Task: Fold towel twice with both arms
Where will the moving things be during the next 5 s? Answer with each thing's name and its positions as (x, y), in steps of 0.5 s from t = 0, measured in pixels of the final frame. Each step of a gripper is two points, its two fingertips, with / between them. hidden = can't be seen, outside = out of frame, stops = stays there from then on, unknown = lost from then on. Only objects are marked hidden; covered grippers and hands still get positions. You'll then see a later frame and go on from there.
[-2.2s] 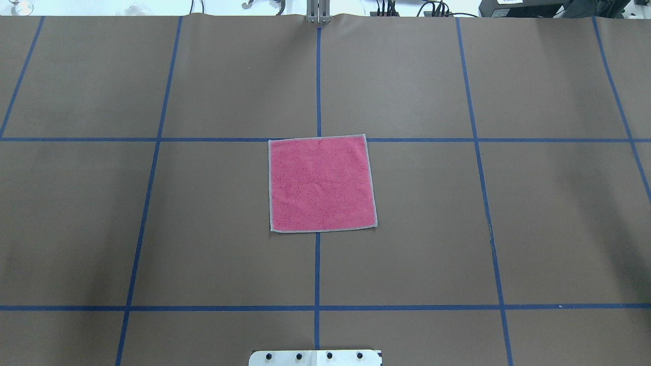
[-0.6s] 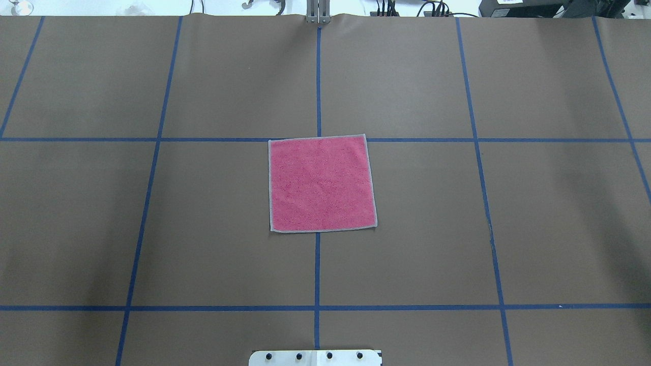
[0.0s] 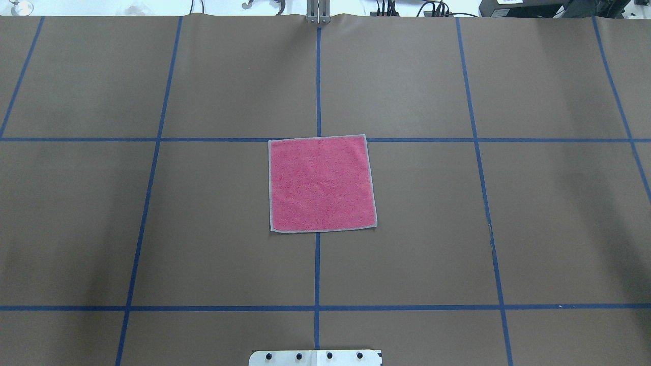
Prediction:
robot's right gripper: outside (615, 168)/outside (500, 170)/(534, 183) (398, 193)/(431, 211) (352, 214)/(383, 237) (343, 216)/(374, 240) (350, 217)/(379, 239) (351, 215)/(378, 237) (360, 215)/(383, 233) (364, 216)/(385, 232) (366, 218)/(382, 231)

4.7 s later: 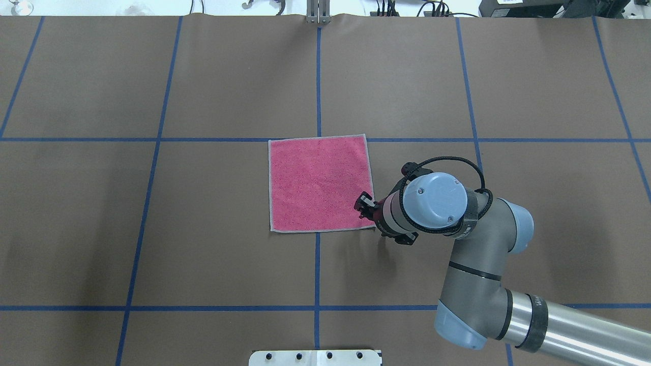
pink and grey towel: (321, 184) (321, 184) (321, 184) (321, 184) (325, 189) (328, 192) stops
robot's left gripper: outside outside outside outside (49, 157)/(85, 136) (160, 186)/(193, 162) (221, 226)/(254, 203) (254, 237)/(287, 215) (268, 243)/(299, 224) (271, 246)/(298, 230) (277, 245)/(294, 235)
robot's right gripper: (365, 217)/(383, 231) (366, 218)/(381, 230) (373, 223)/(374, 223) (374, 220)/(374, 220) (378, 223)/(378, 223) (382, 227)/(382, 227) stops

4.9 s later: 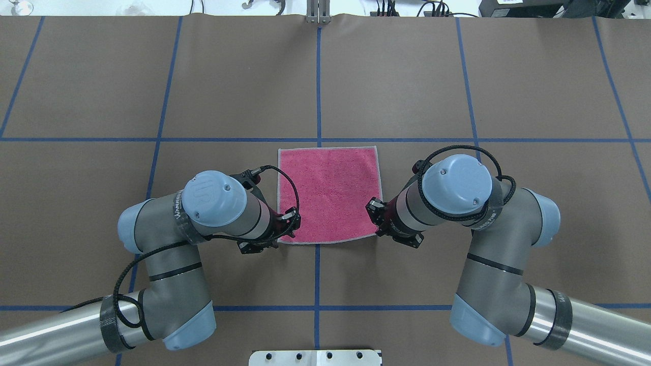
pink and grey towel: (330, 194) (330, 195) (330, 195) (330, 197) (331, 204) (331, 208) (331, 206) (332, 190) (331, 188) stops
robot's left gripper: (276, 245)/(294, 234) (283, 242)/(287, 239) (286, 240)/(286, 239) (288, 240)/(289, 240) (287, 243)/(287, 243) (281, 246)/(282, 246) (281, 234)/(282, 234) (284, 190)/(285, 190) (280, 179)/(281, 179) (280, 170)/(281, 170) (282, 164)/(282, 164)
robot's right gripper: (381, 232)/(381, 232) (380, 232)/(380, 232) (380, 231)/(381, 231) (383, 233)/(383, 233) (380, 241)/(380, 241) (381, 248)/(381, 248) (388, 225)/(388, 225) (385, 195)/(386, 195) (383, 180)/(383, 180) stops

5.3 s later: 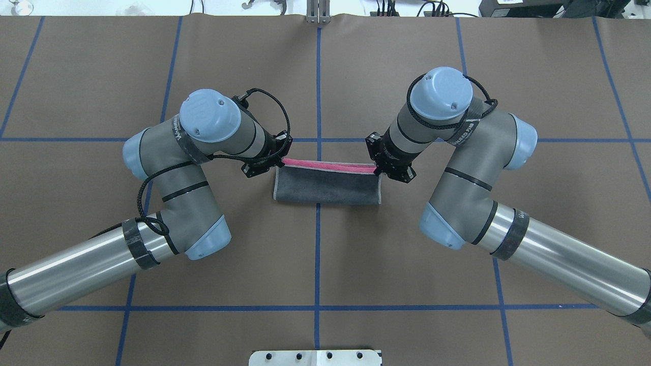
pink and grey towel: (328, 182) (328, 182) (328, 180) (328, 180) (328, 180) (328, 180) (328, 180) (327, 180) (329, 205) (327, 229) (324, 246)
robot's left gripper: (281, 165)/(282, 164) (282, 165)/(282, 164) (272, 171)/(291, 156) (269, 169)/(291, 150) (266, 162)/(288, 143) (265, 160)/(287, 141) (265, 160)/(287, 141) (266, 160)/(287, 140) (269, 159)/(291, 138) (269, 162)/(291, 142) (267, 169)/(289, 149)
robot's right gripper: (379, 173)/(379, 173) (380, 173)/(380, 173) (372, 162)/(389, 181) (366, 159)/(391, 187) (360, 172)/(379, 203) (364, 184)/(379, 213) (370, 194)/(377, 207) (372, 202)/(373, 202) (363, 239)/(364, 239) (344, 270)/(345, 271) (330, 267)/(338, 281)

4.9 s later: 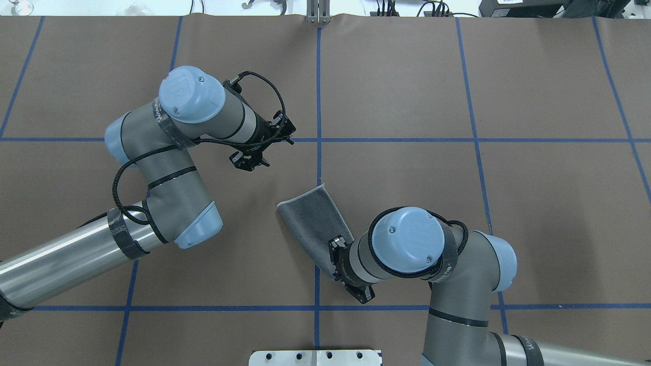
pink and grey towel: (324, 244) (322, 249) (322, 249) (322, 249) (323, 249) (325, 249) (324, 243) (316, 216) (314, 201) stops
robot's left gripper: (267, 166)/(290, 146) (269, 189)/(291, 171) (274, 214)/(293, 200) (275, 219)/(292, 207) (278, 220)/(291, 212) (283, 218)/(287, 215) (292, 206)/(292, 205) (302, 163)/(302, 162) (294, 142)/(313, 131) (273, 170)/(303, 147) (266, 233)/(295, 212)
robot's right gripper: (332, 275)/(335, 281) (336, 229)/(352, 262) (345, 210)/(365, 248) (346, 211)/(366, 248) (346, 206)/(366, 243) (357, 190)/(378, 227) (373, 177)/(395, 213) (380, 174)/(402, 208) (381, 172)/(404, 207) (387, 162)/(410, 197) (402, 149)/(427, 181)

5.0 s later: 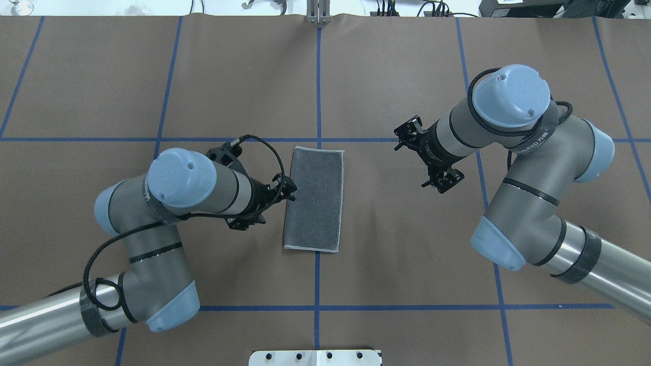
pink and grey towel: (314, 200) (314, 200) (314, 200) (314, 200) (315, 196) (319, 179) (324, 166) (320, 157) (315, 150) (309, 146) (308, 145)
robot's left gripper: (267, 234)/(295, 213) (279, 255)/(300, 241) (283, 250)/(300, 238) (294, 241)/(295, 240) (308, 222)/(308, 222) (318, 157)/(318, 156) (327, 138)/(327, 138) (317, 128)/(317, 128) (310, 123)/(311, 123) (297, 123)/(298, 122) (275, 133)/(295, 112)
robot's right gripper: (402, 149)/(427, 181) (410, 150)/(435, 182) (412, 151)/(437, 183) stops

